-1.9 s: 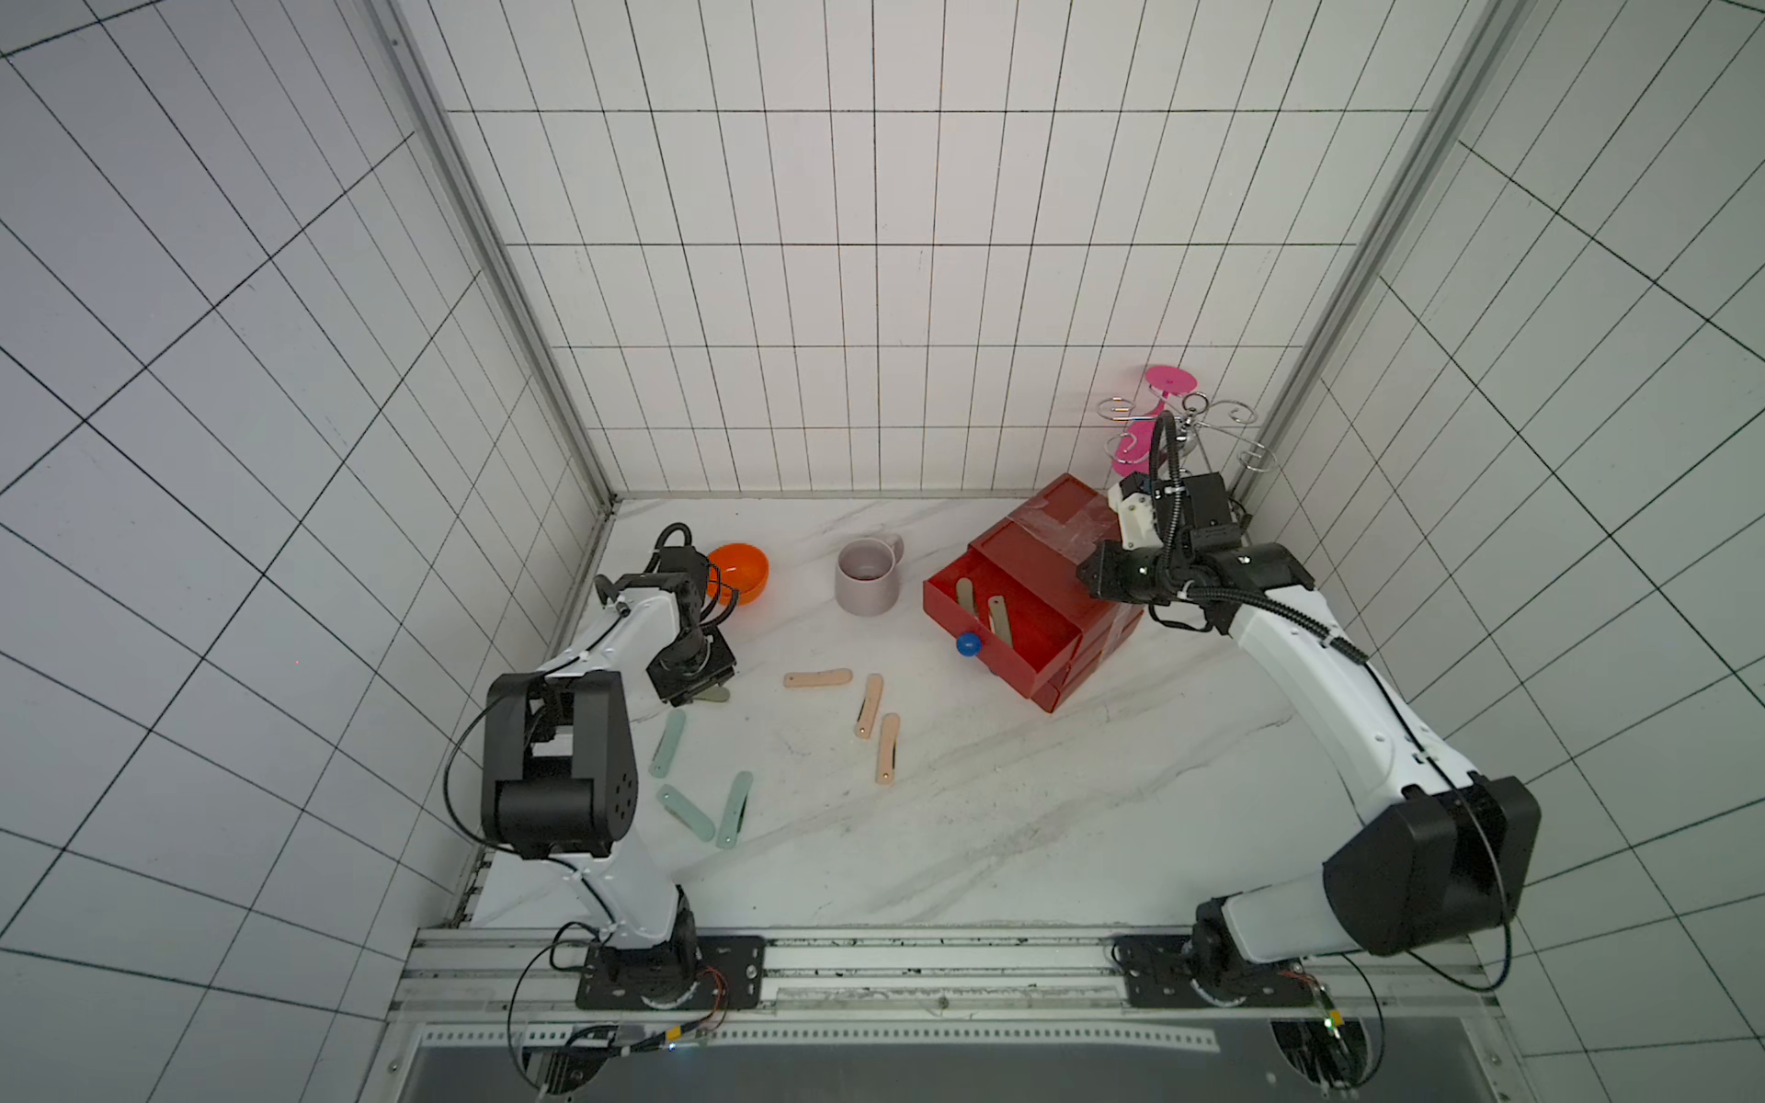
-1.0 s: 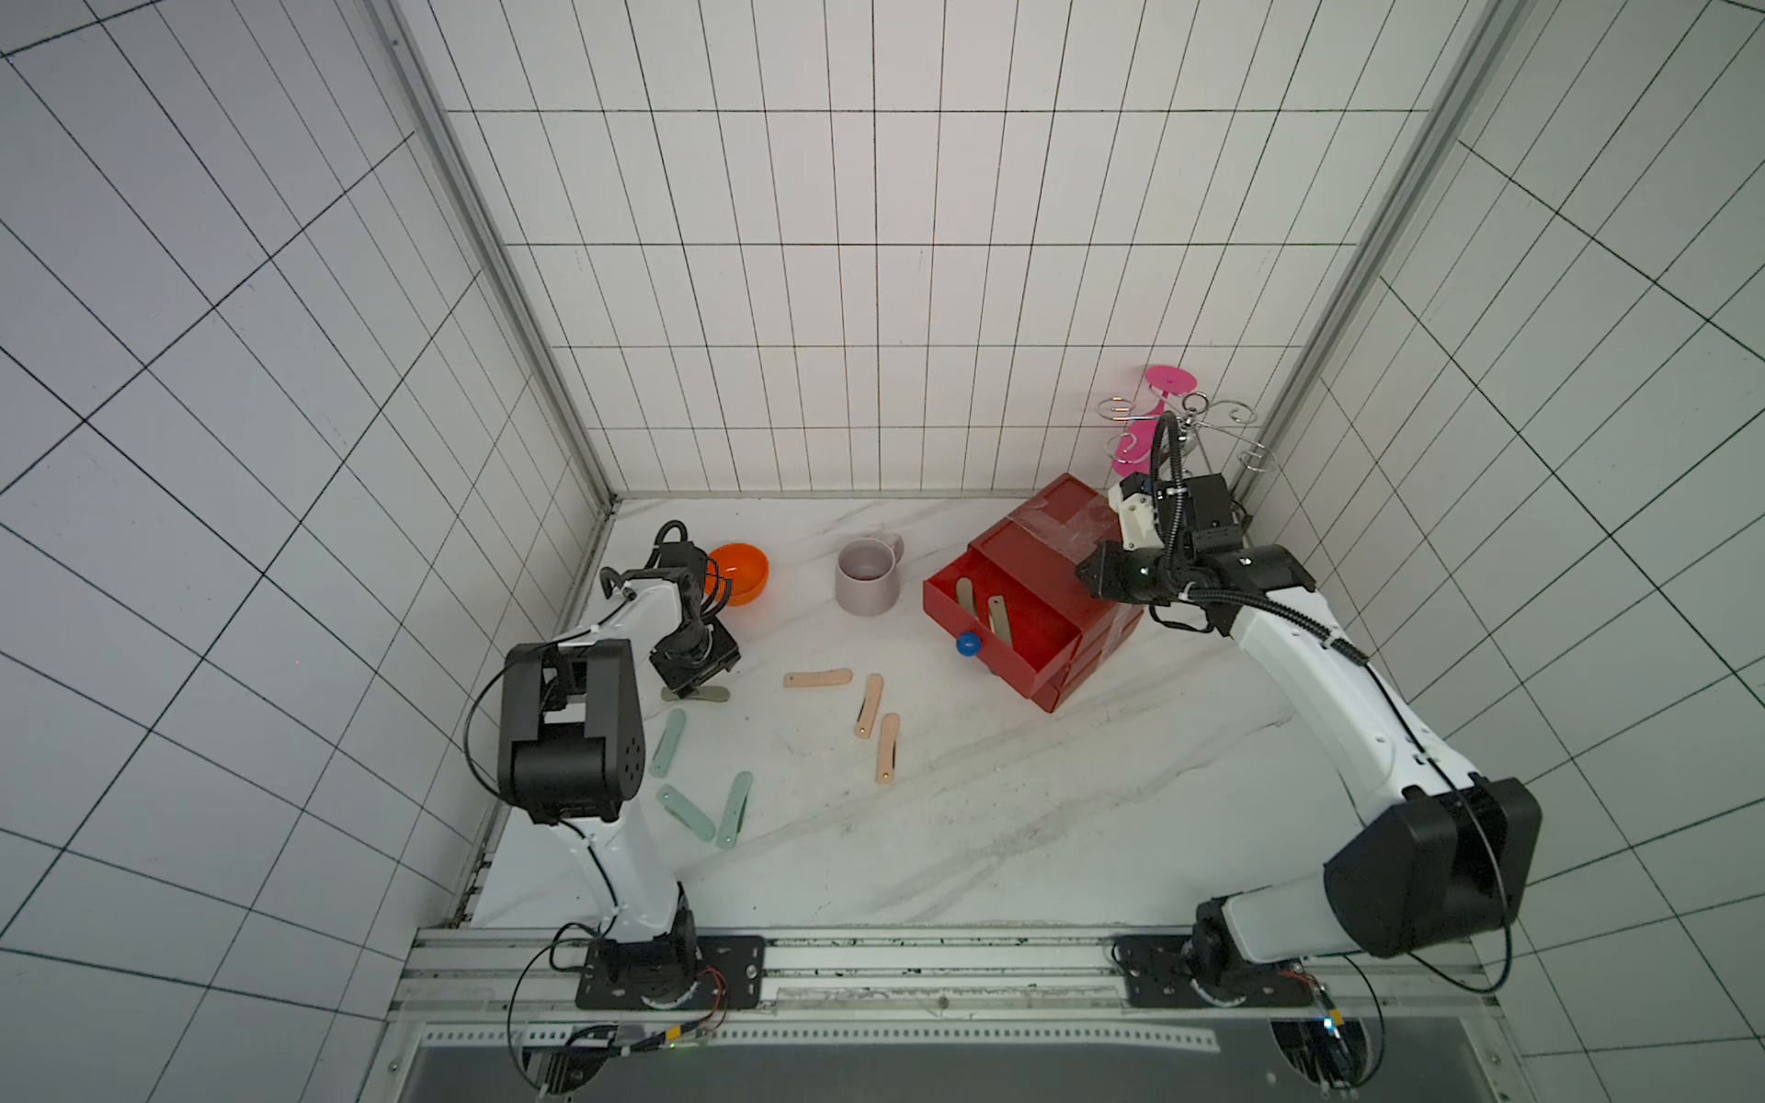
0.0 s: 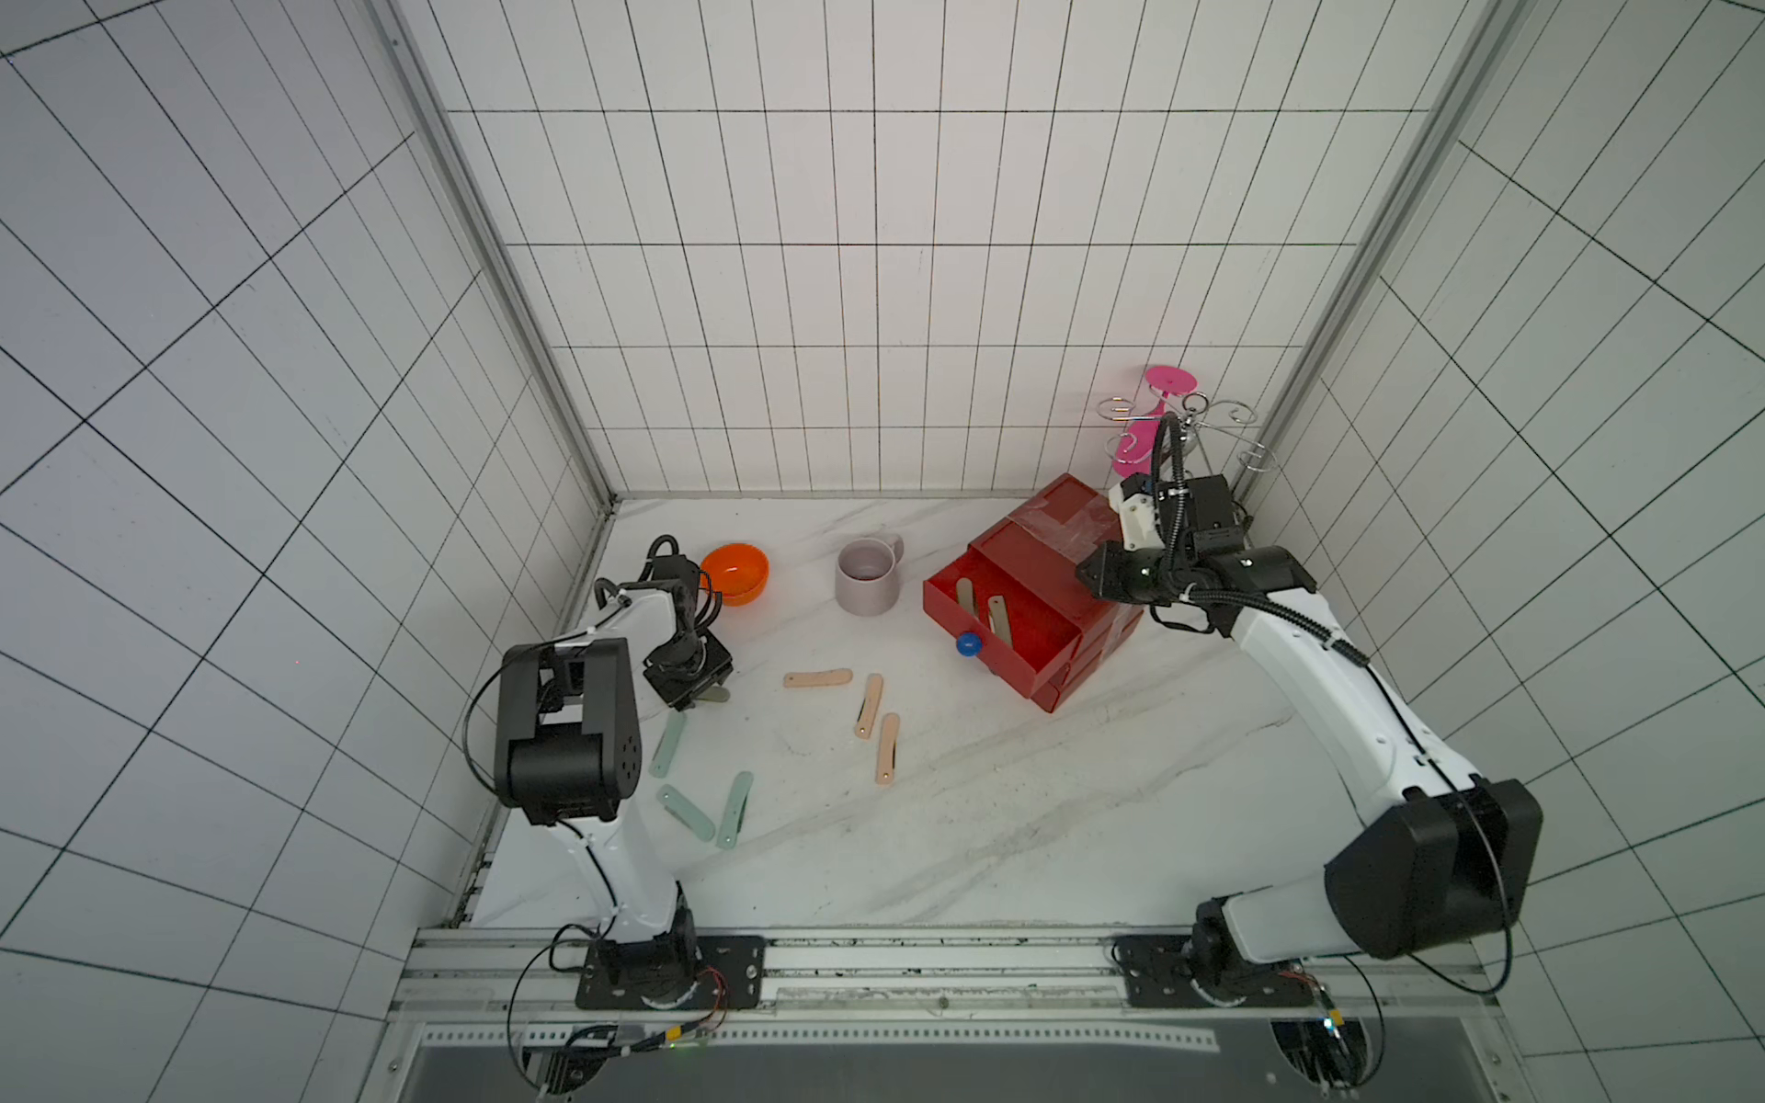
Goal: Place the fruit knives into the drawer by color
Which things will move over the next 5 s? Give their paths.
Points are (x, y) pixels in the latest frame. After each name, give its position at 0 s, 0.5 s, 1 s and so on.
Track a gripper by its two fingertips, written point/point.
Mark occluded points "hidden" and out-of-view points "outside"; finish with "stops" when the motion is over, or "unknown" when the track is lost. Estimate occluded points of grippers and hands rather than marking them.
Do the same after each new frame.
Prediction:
olive green fruit knife: (698, 695) (699, 692) (701, 689) (706, 710) (735, 709) (772, 699) (824, 649) (914, 605) hidden (1042, 629) (1042, 629)
left gripper: (678, 706)/(698, 689) (684, 702)/(703, 689) (689, 698)/(709, 689) (697, 716)/(716, 707) (726, 718)/(746, 712) (764, 710)/(783, 704) (818, 662)/(837, 654) (906, 615)/(926, 609) (987, 598)/(1007, 590) (993, 623)/(1018, 609) (990, 623)/(1020, 607)

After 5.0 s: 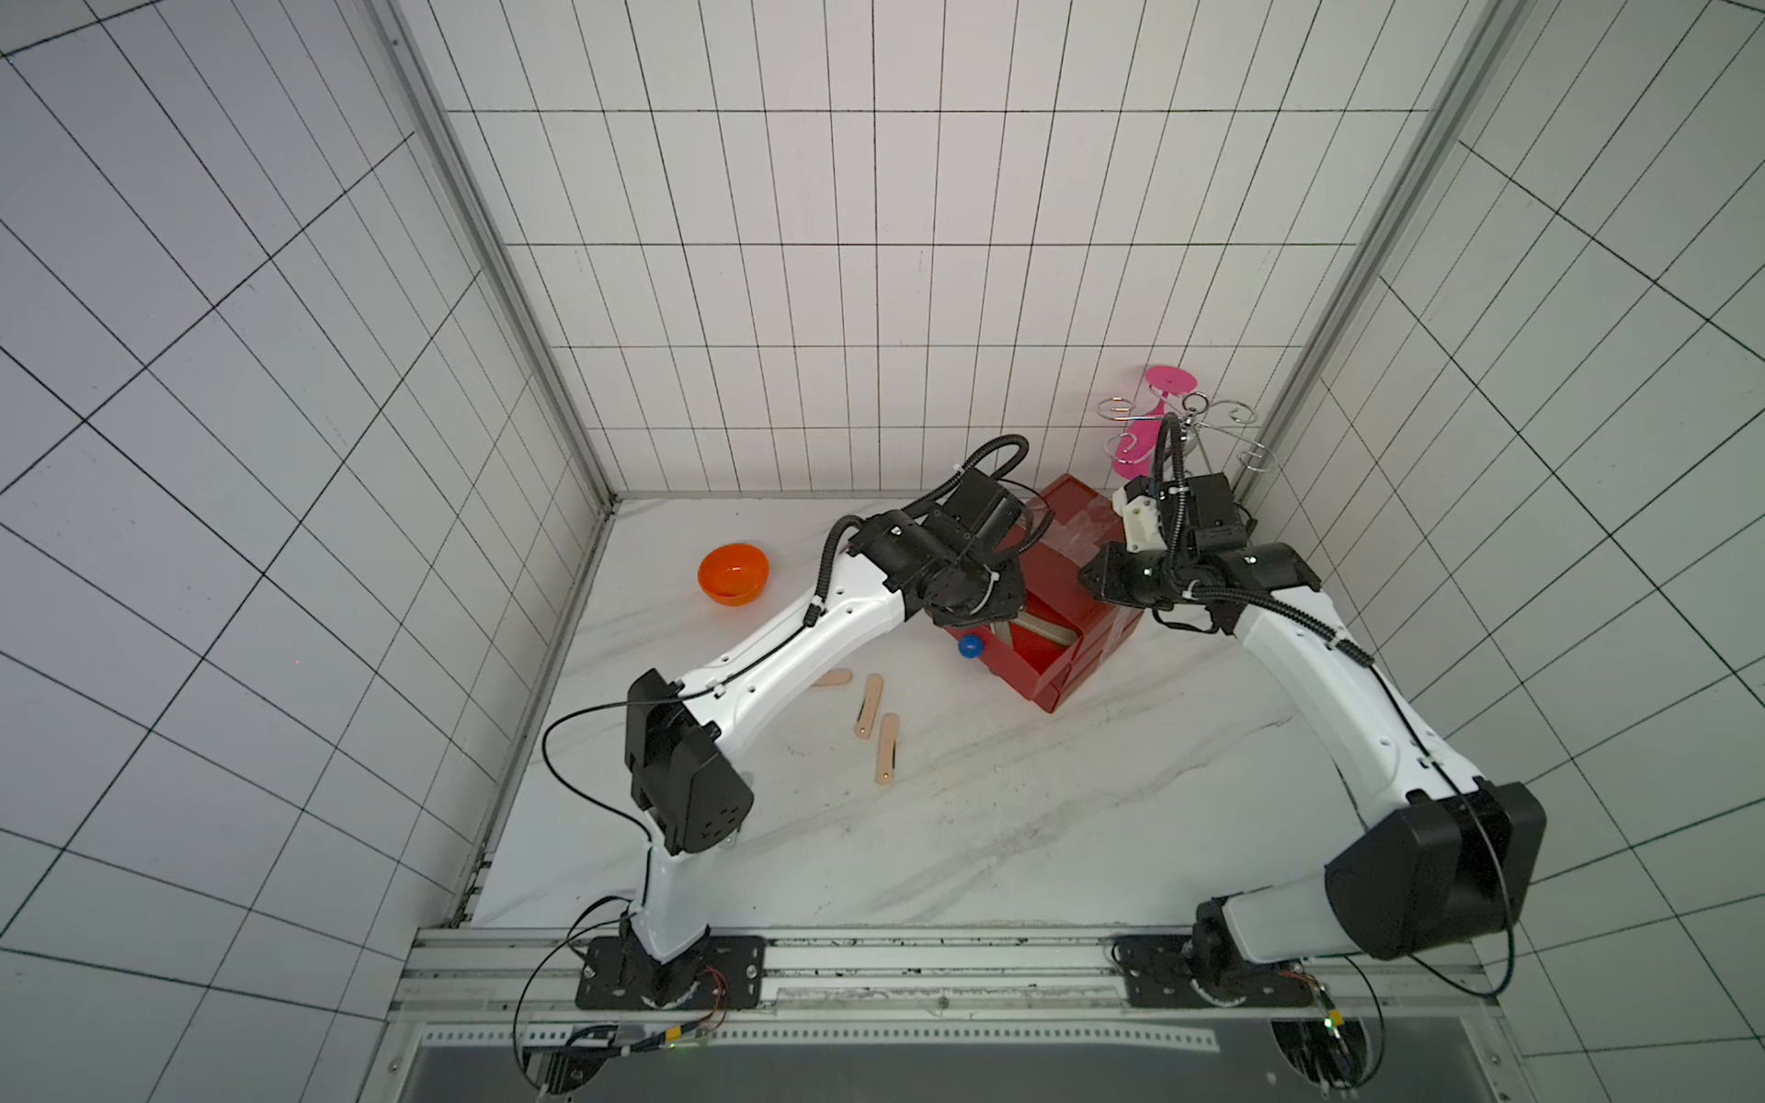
red drawer with blue knob: (1001, 620) (1008, 618) (1016, 615) (1023, 612) (1039, 598) (1049, 583) stops
left gripper: (990, 623)/(1020, 607) (985, 638)/(1010, 621) (981, 653)/(1000, 636) (976, 667)/(990, 651) (997, 663)/(1011, 644) (1017, 645)/(1031, 629) (1021, 646)/(1035, 629) (999, 649)/(1014, 628) (976, 652)/(992, 627) stops

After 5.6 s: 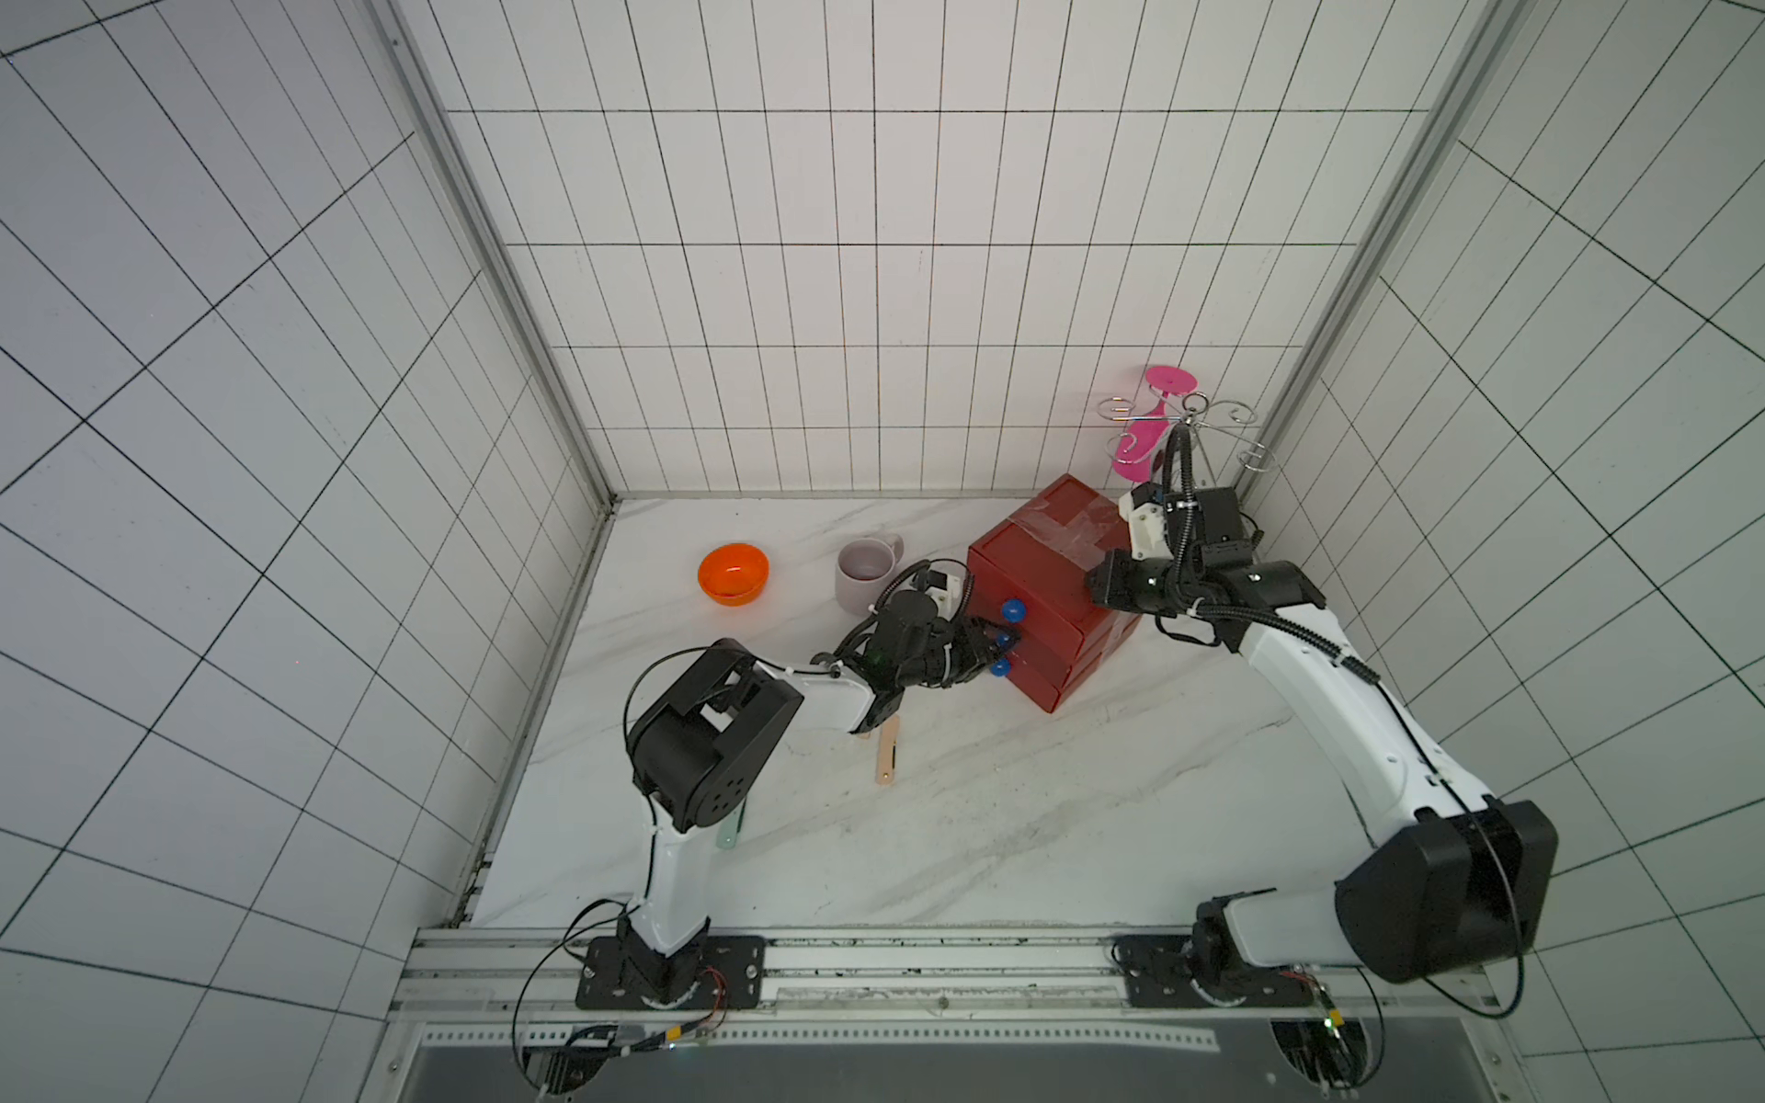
red drawer with blue knob: (1042, 612) (1042, 612) (1026, 629) (1002, 649) stops
left gripper: (998, 656)/(1012, 631) (1001, 651)/(1012, 634) (987, 665)/(998, 651) (964, 683)/(975, 668) (954, 692)/(967, 672) (917, 706)/(936, 670) (823, 746)/(853, 725) (743, 776)/(801, 761) (707, 796)/(781, 777) (710, 815)/(779, 796) (711, 813)/(779, 794)

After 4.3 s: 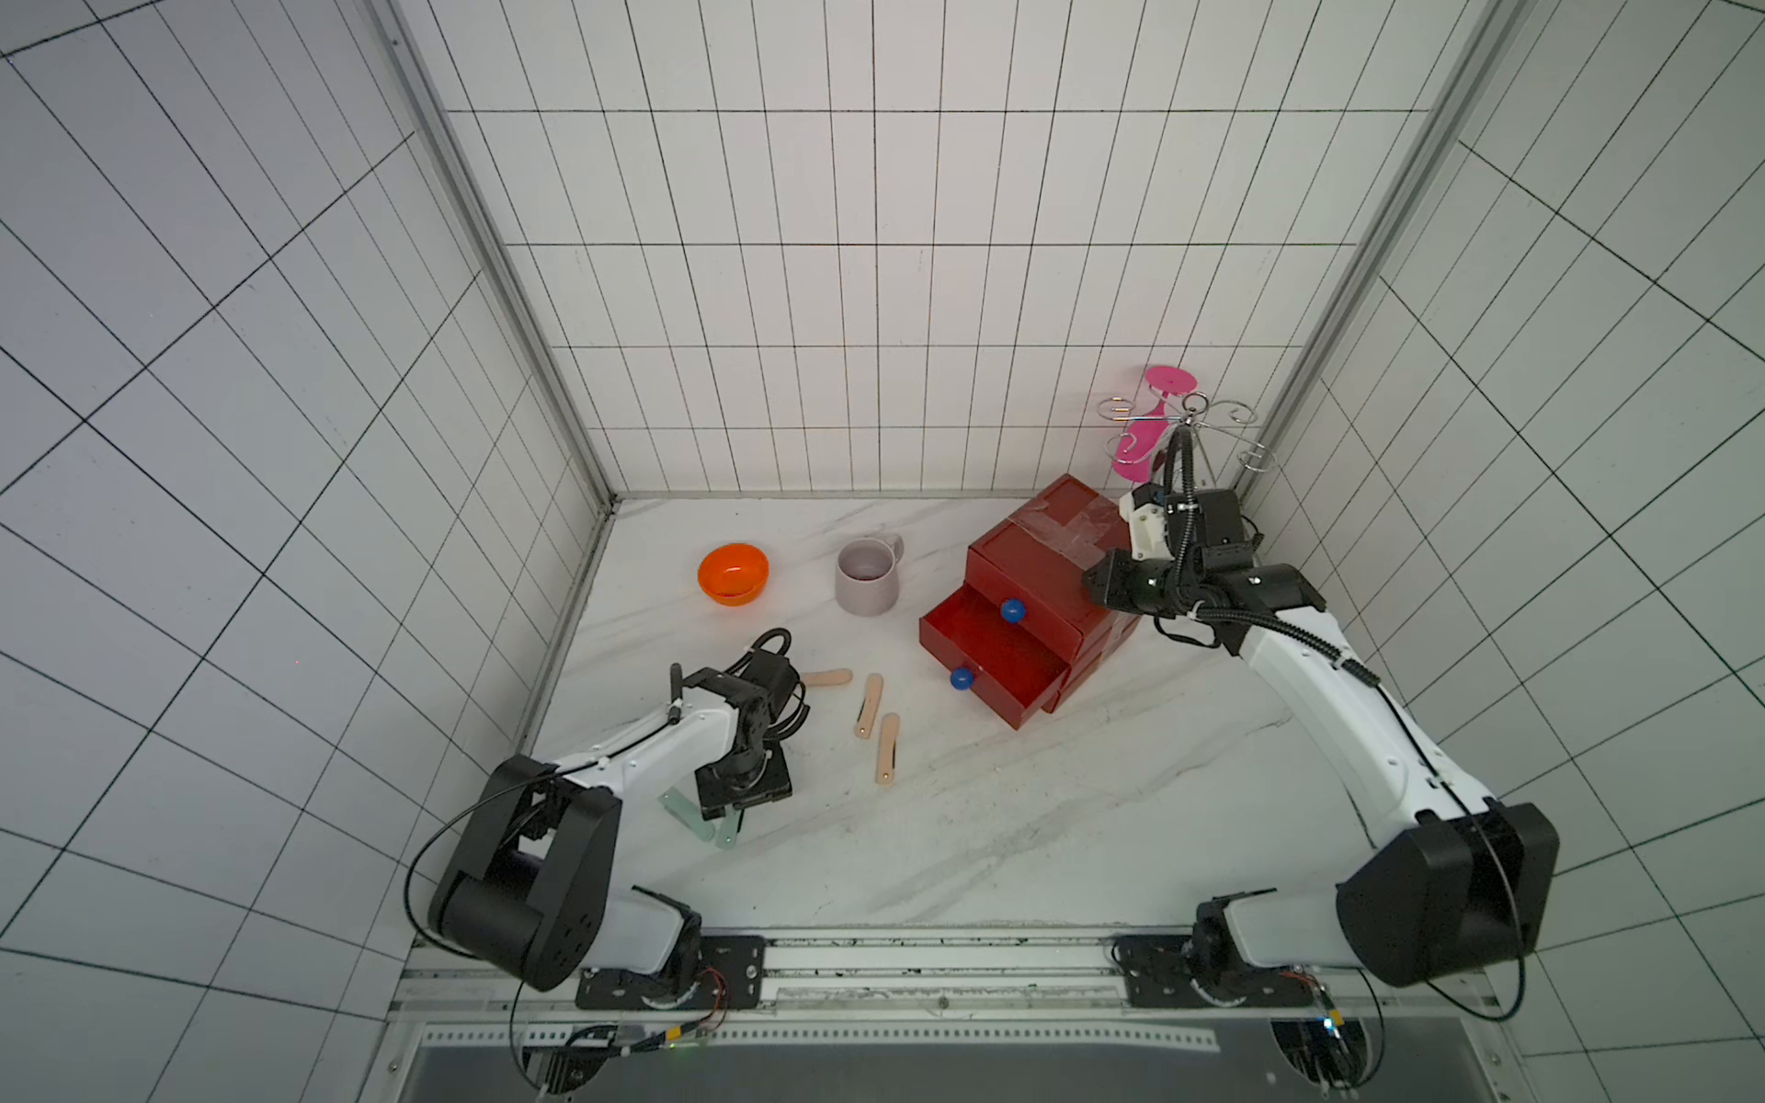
mint green fruit knife: (734, 808) (734, 808) (734, 808) (734, 808) (738, 810) (752, 804) (764, 800) (769, 800) (772, 802) (787, 802) (813, 778)
left gripper: (709, 816)/(778, 797) (711, 813)/(780, 794) (711, 813)/(776, 794) (711, 813)/(772, 794) (723, 811)/(758, 801) (739, 802)/(764, 796) (751, 797)/(775, 792) (755, 799)/(780, 794) (758, 807)/(783, 802) (773, 804)/(798, 799) (800, 780)/(824, 775)

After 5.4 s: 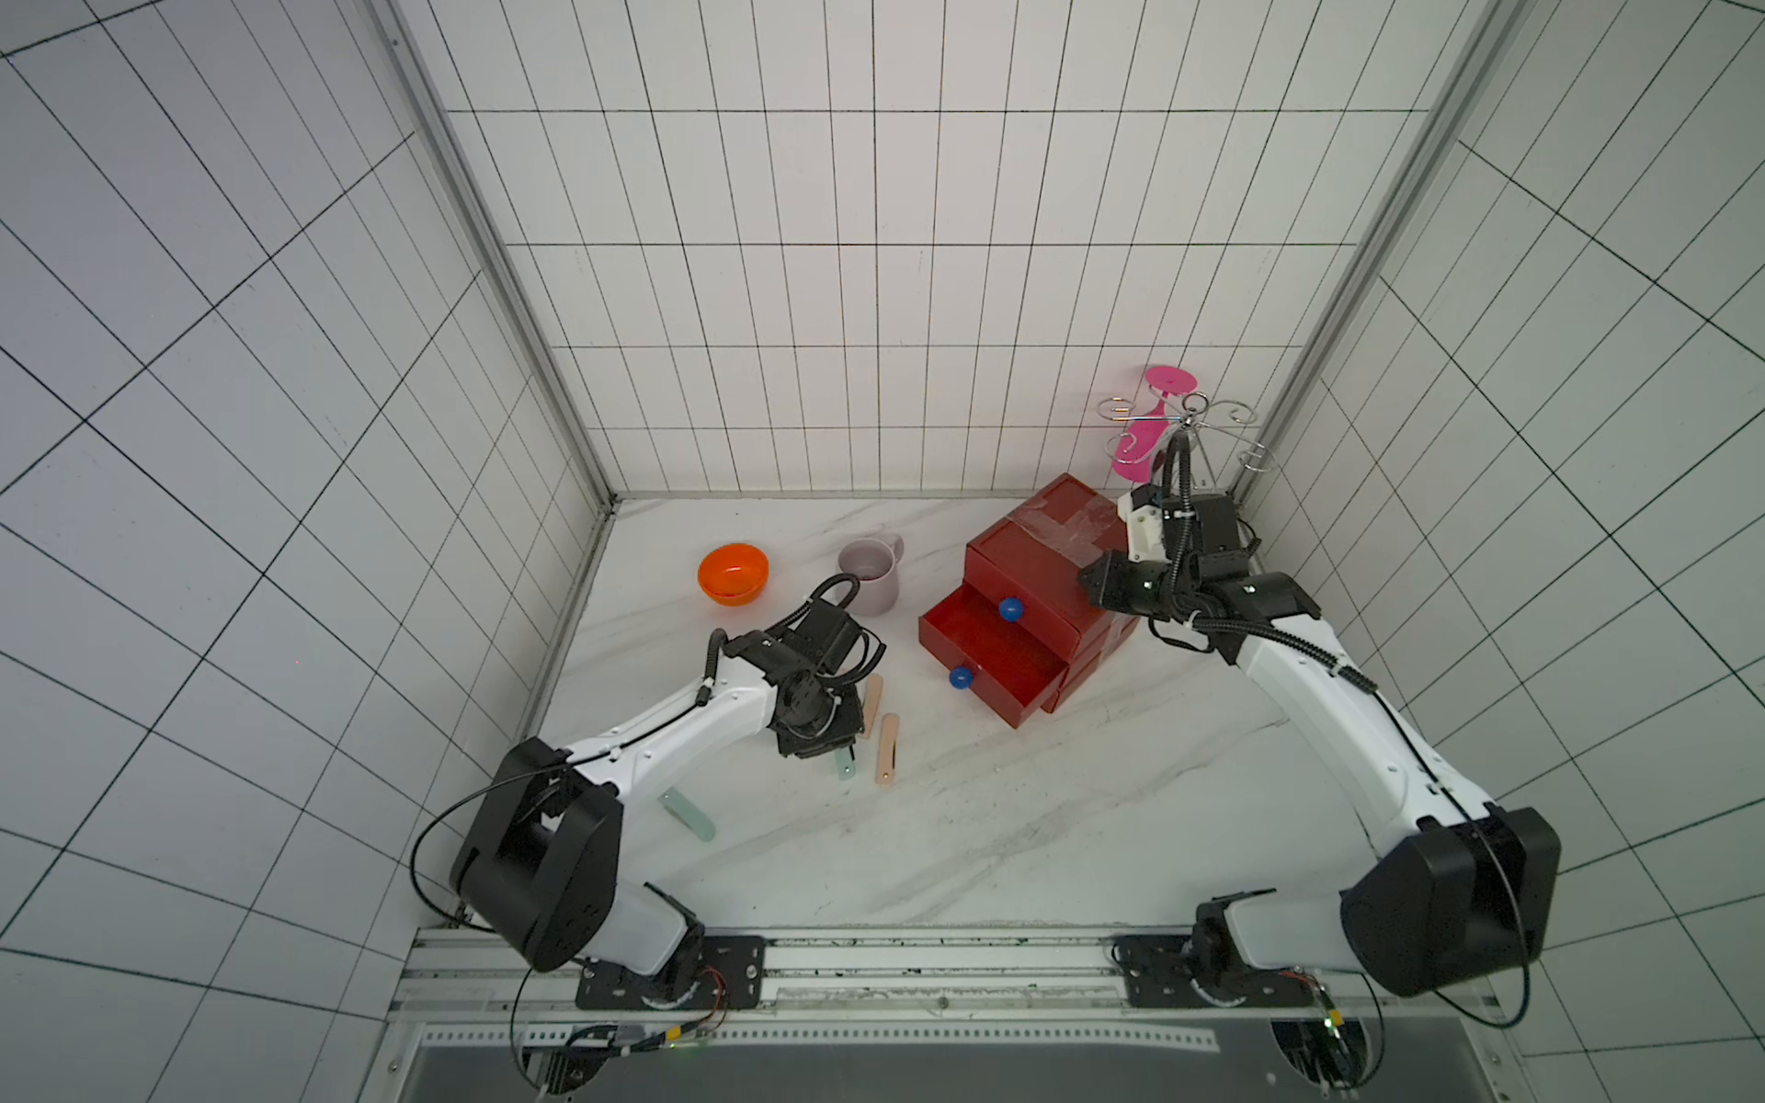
mint green fruit knife: (841, 742) (902, 681) (971, 637) (977, 633) (981, 629) (978, 633) (976, 634) (977, 637) stops
left gripper: (830, 747)/(852, 742) (891, 687)/(913, 681) (960, 637)/(982, 631) (966, 633)/(988, 627) (970, 631)/(992, 626) (967, 636)/(989, 630) (964, 638)/(987, 631) (958, 636)/(987, 627) (946, 625)/(985, 612) (869, 598)/(913, 585) (725, 698)/(775, 678)

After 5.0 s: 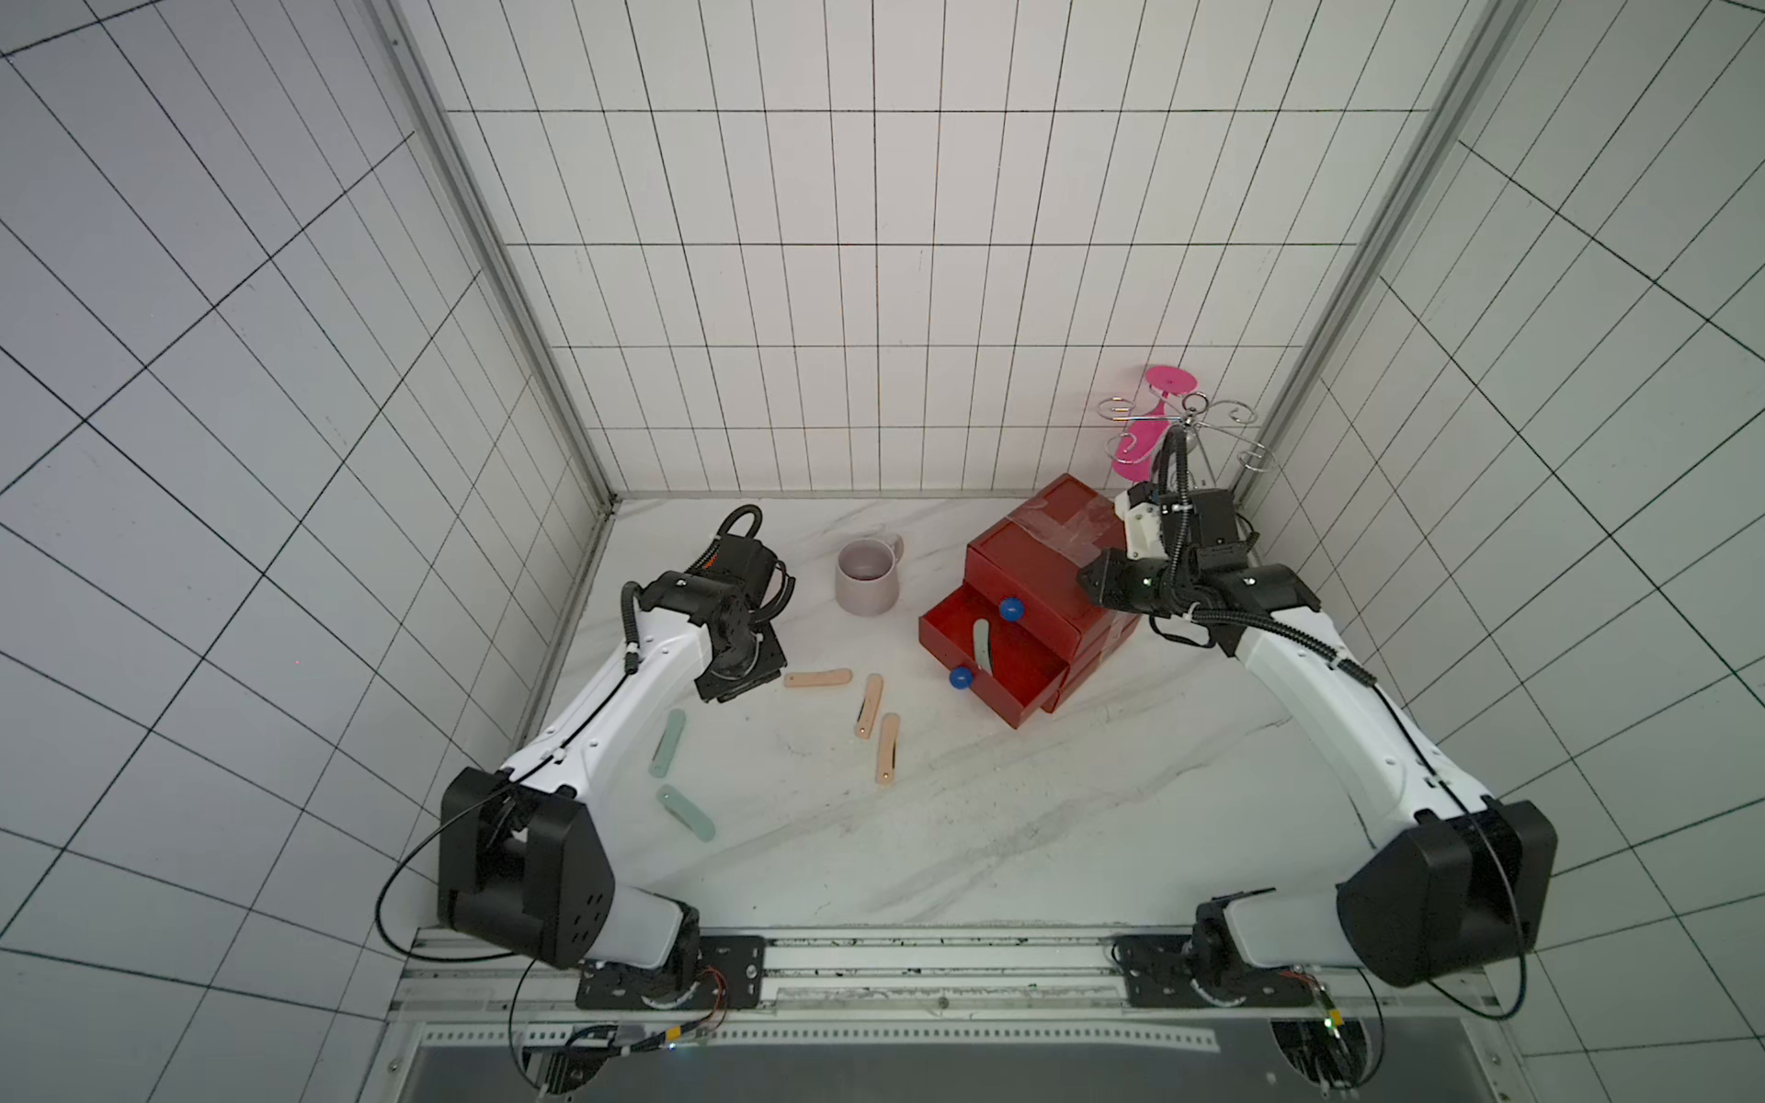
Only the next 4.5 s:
mint green fruit knife: (667, 745) (667, 745) (667, 745) (667, 745) (664, 743) (678, 733) (706, 718) (717, 711) stops
left gripper: (725, 698)/(775, 678) (669, 713)/(719, 695) (644, 724)/(692, 709) (647, 735)/(687, 722) (650, 737)/(677, 730) (667, 728)/(689, 722) (695, 714)/(717, 709) (706, 711)/(728, 705) (708, 717)/(730, 712) (716, 721)/(738, 716)

